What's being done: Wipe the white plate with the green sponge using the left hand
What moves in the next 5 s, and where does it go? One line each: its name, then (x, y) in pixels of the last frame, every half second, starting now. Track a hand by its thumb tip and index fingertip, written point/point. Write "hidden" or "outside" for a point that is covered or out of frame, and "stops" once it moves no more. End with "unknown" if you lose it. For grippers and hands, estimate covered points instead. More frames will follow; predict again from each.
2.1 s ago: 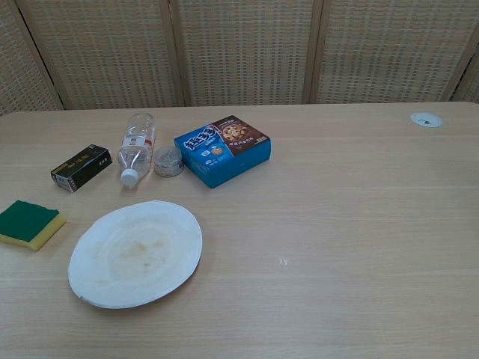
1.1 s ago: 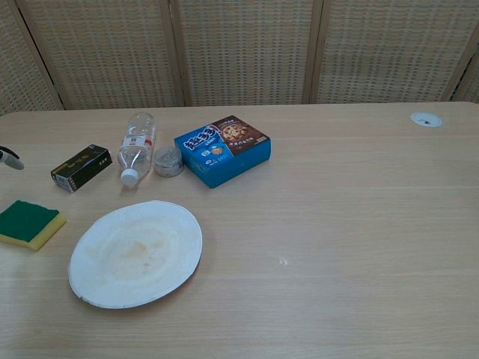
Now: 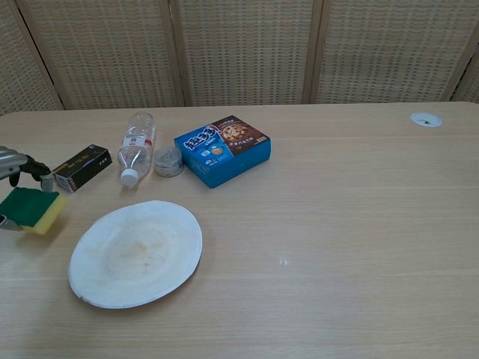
green and yellow sponge: (31, 210) (84, 205) (143, 215) (153, 228) (141, 204) (134, 229) (130, 237) (132, 227) (136, 216) (135, 222) (134, 229)
five-fingered robot hand: (19, 228)/(48, 190) (67, 220)/(102, 188) (120, 223)/(162, 203) (130, 233)/(172, 216) (117, 209)/(162, 191) (110, 232)/(155, 212) (108, 239)/(153, 216) (111, 233)/(154, 204) (117, 227)/(156, 187) (120, 238)/(148, 191) (119, 246)/(150, 200)

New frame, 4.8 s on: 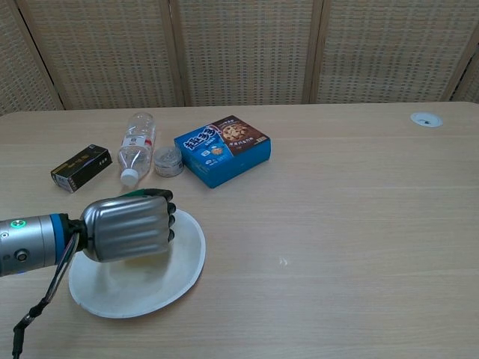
green and yellow sponge: (135, 224) (133, 237) (132, 238) (135, 246) (145, 227) (152, 241) (139, 240) (129, 245) (139, 230) (152, 241) (145, 206)
five-fingered robot hand: (120, 239)/(147, 193) (119, 257)/(154, 211) (131, 255)/(149, 206) (139, 263)/(150, 214) (152, 241)/(157, 191) (158, 254)/(160, 205) (146, 252)/(148, 205) (135, 258)/(139, 210) (147, 241)/(147, 193) (161, 255)/(162, 208) (154, 220)/(154, 170)

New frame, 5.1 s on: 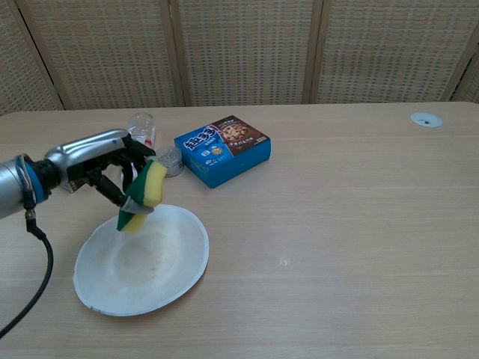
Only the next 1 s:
green and yellow sponge: (142, 196) (36, 183) (30, 215)
five-fingered robot hand: (151, 210)/(151, 160) (40, 200)/(59, 158) (1, 236)/(56, 182)

